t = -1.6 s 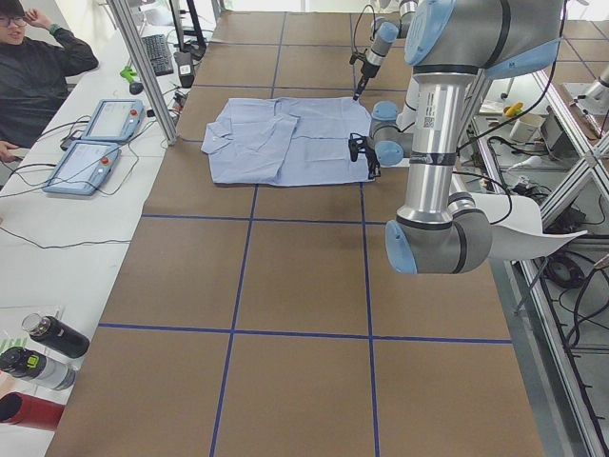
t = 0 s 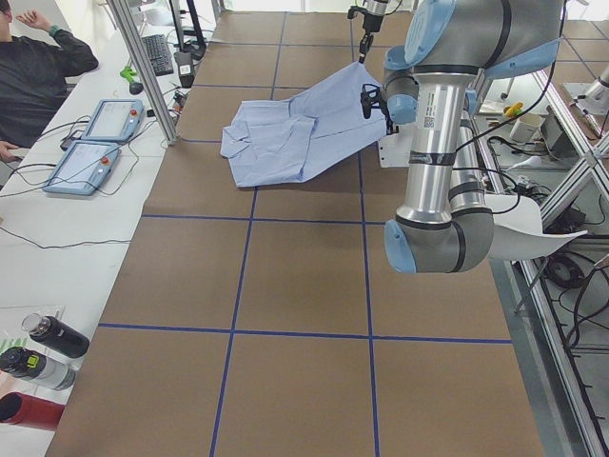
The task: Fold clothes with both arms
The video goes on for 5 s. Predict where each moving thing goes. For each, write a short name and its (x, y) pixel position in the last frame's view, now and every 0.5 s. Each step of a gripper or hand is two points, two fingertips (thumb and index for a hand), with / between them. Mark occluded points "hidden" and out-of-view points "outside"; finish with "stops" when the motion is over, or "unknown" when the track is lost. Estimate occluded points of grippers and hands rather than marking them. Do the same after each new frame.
light blue shirt: (304, 133) (299, 136) (294, 138) (289, 141) (282, 142) stops
robot's left gripper: (388, 135)/(388, 134) (390, 124)/(390, 124) (362, 130)/(362, 130) (313, 136)/(313, 136) (282, 145)/(282, 145) (264, 160)/(264, 160) (254, 173)/(254, 173) (252, 177)/(252, 177) (248, 177)/(249, 169) (253, 176)/(258, 157) (282, 175)/(286, 154)
robot's right gripper: (361, 64)/(361, 64) (359, 54)/(359, 54) (335, 61)/(335, 61) (299, 64)/(299, 64) (268, 68)/(268, 68) (254, 83)/(254, 83) (250, 92)/(250, 92) (249, 93)/(249, 93) (247, 94)/(250, 88) (243, 82)/(247, 71) (243, 71)/(246, 60)

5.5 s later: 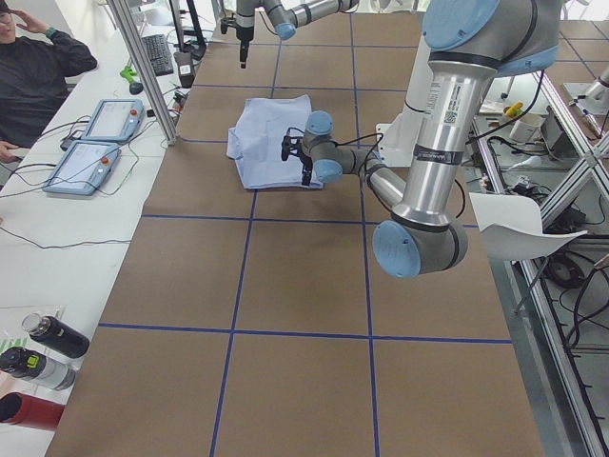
light blue shirt: (277, 143) (277, 143) (277, 143) (277, 143) (277, 144) (273, 148) (264, 155) (253, 163) (245, 168) stops
hand on the right: (17, 26)/(7, 10) (17, 27)/(8, 11) (17, 27)/(8, 12) (17, 31)/(9, 15) (18, 36)/(9, 17) (19, 37)/(9, 17) (19, 36)/(8, 19) stops
robot's left gripper: (304, 183)/(306, 163) (311, 187)/(313, 168) (317, 186)/(318, 174) (320, 184)/(321, 175) (321, 183)/(321, 183) (306, 192)/(306, 192) (262, 207)/(262, 207) (201, 212)/(201, 212) (186, 203)/(190, 194) (195, 207)/(205, 188) (203, 207)/(213, 187)
robot's right gripper: (244, 68)/(246, 58) (244, 68)/(246, 58) (244, 68)/(246, 58) (244, 68)/(246, 58) (244, 69)/(246, 59) (245, 70)/(246, 59) (245, 70)/(246, 60) (245, 70)/(246, 60) (244, 76)/(247, 66) (253, 95)/(260, 85) (268, 111)/(278, 101)

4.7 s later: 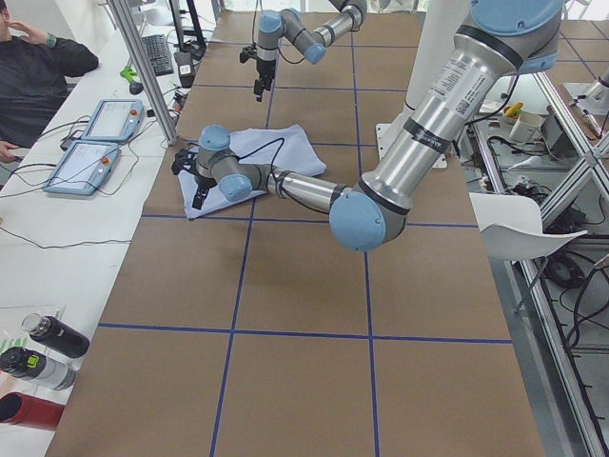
light blue shirt: (245, 168) (245, 168) (245, 168) (245, 168) (245, 168) (246, 168) (246, 168) (246, 168) (247, 167) (254, 163) (261, 159)
robot's left gripper: (199, 208)/(208, 188) (205, 207)/(214, 187) (207, 206)/(216, 186) (210, 206)/(218, 185) (210, 207)/(219, 187) (211, 207)/(219, 186) (211, 207)/(219, 186) (211, 207)/(220, 187) (211, 207)/(220, 187) (218, 200)/(226, 180) (279, 179)/(282, 158)
robot's right gripper: (259, 101)/(267, 91) (271, 114)/(282, 104) (281, 123)/(293, 115) (289, 130)/(300, 123) (291, 132)/(300, 126) (292, 133)/(299, 127) (292, 134)/(299, 128) (293, 134)/(298, 130) (295, 131)/(295, 130) (301, 119)/(301, 119) (316, 115)/(316, 115)

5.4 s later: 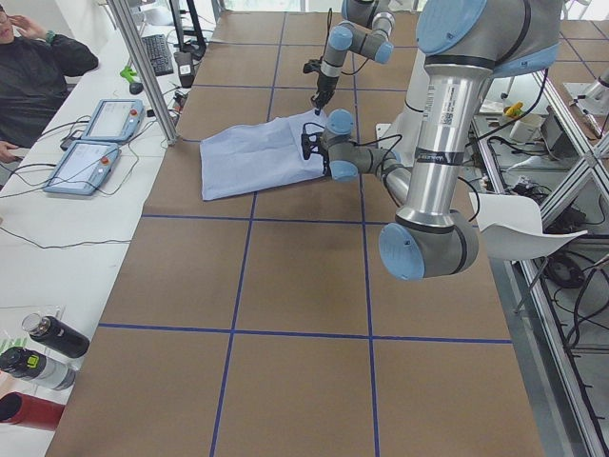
light blue shirt: (265, 156) (267, 156) (269, 156) (270, 155) (281, 150) (298, 140) (301, 138) (295, 140) (289, 142) (286, 142) (283, 141)
hand on the right: (20, 34)/(10, 18) (20, 34)/(10, 18) (20, 34)/(10, 19) (20, 34)/(10, 19) (25, 33)/(16, 20) (33, 31)/(27, 22) (33, 30)/(27, 23) (27, 30)/(21, 22) (22, 30)/(15, 22) stops
robot's left gripper: (323, 172)/(321, 151) (338, 174)/(333, 155) (341, 175)/(337, 159) (340, 168)/(339, 163) (341, 156)/(341, 156) (354, 133)/(354, 133) (359, 119)/(359, 119) (320, 120)/(320, 120) (287, 132)/(287, 132) (268, 151)/(268, 151) (257, 161)/(257, 158)
robot's right gripper: (317, 115)/(317, 114) (317, 114)/(317, 114) (317, 113)/(317, 113) (317, 113)/(317, 112) (324, 110)/(324, 110) (351, 92)/(352, 92) (345, 85)/(345, 85) (313, 85)/(313, 85) (284, 97)/(285, 96) (266, 114)/(267, 114) (261, 115)/(262, 114)

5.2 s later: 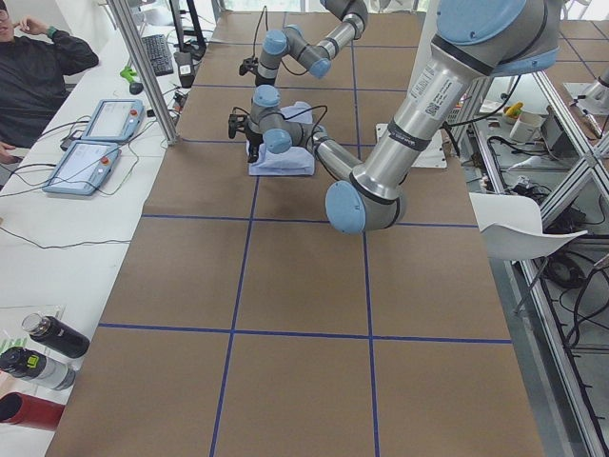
green plastic tool: (128, 73) (128, 73) (128, 73) (128, 73) (128, 73) (128, 73) (128, 73) (128, 73) (109, 76) (70, 75) (26, 73)
hand on the left: (15, 147)/(22, 159) (15, 147)/(22, 159) (15, 147)/(22, 159) (15, 147)/(21, 159) (16, 146)/(23, 157) (59, 101)/(60, 111) (95, 80)/(97, 87) (126, 73)/(132, 77) (109, 70)/(114, 75) (71, 70)/(75, 76) (29, 70)/(32, 77)
hand on the right: (21, 30)/(13, 24) (21, 31)/(13, 25) (21, 31)/(13, 26) (20, 34)/(12, 28) (19, 36)/(11, 31) (20, 36)/(12, 31) (26, 30)/(21, 25) (36, 21)/(34, 16) (35, 18)/(32, 12) (32, 19)/(29, 13) (29, 21)/(25, 16)
robot's left gripper: (251, 162)/(252, 152) (243, 169)/(250, 150) (221, 197)/(238, 180) (219, 266)/(239, 243) (247, 313)/(261, 283) (275, 325)/(284, 292) stops
robot's right gripper: (256, 111)/(260, 107) (246, 82)/(252, 71) (254, 38)/(254, 27) (283, 11)/(279, 2) (308, 8)/outside stops

